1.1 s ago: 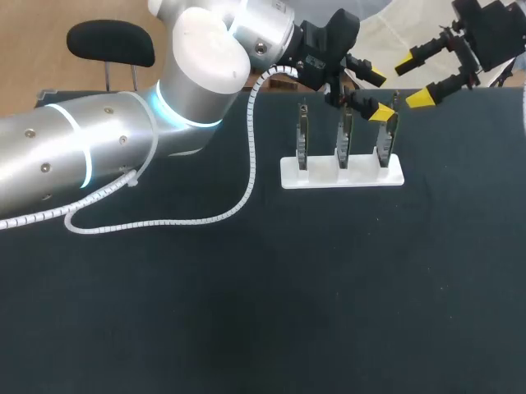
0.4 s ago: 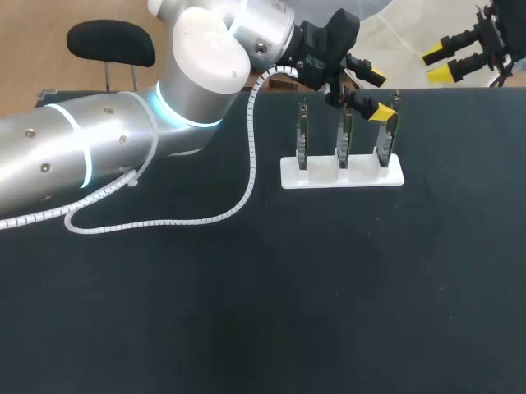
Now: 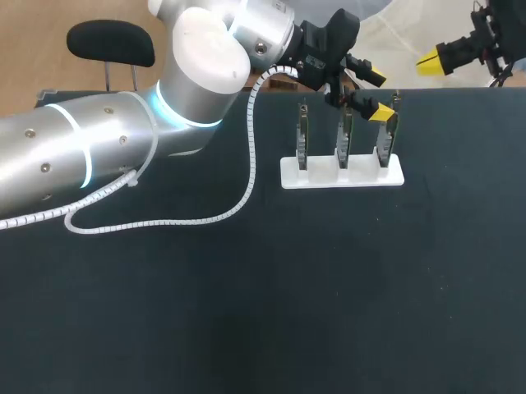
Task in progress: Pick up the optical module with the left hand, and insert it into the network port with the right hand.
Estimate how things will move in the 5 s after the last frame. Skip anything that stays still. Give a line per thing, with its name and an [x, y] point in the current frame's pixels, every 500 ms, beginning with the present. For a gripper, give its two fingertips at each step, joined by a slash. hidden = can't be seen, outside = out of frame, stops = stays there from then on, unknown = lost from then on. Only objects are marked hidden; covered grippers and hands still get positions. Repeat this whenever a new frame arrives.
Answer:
robot's right gripper: [418, 68]/[418, 68] [402, 77]/[402, 77] [396, 82]/[396, 82] [394, 83]/[394, 83] [397, 81]/[397, 81] [397, 85]/[397, 85] [394, 88]/[394, 88] [392, 92]/[392, 92] [391, 98]/[391, 98] stops

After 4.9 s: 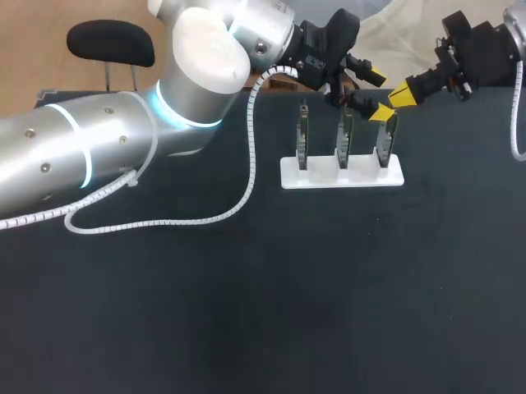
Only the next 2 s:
robot's left gripper: [383, 84]/[389, 114] [383, 84]/[389, 114] [383, 84]/[389, 114] [383, 84]/[389, 114] [380, 62]/[386, 95]
robot's right gripper: [391, 101]/[391, 101] [391, 100]/[391, 100] [394, 84]/[394, 84] [406, 76]/[406, 76] [411, 72]/[411, 72]

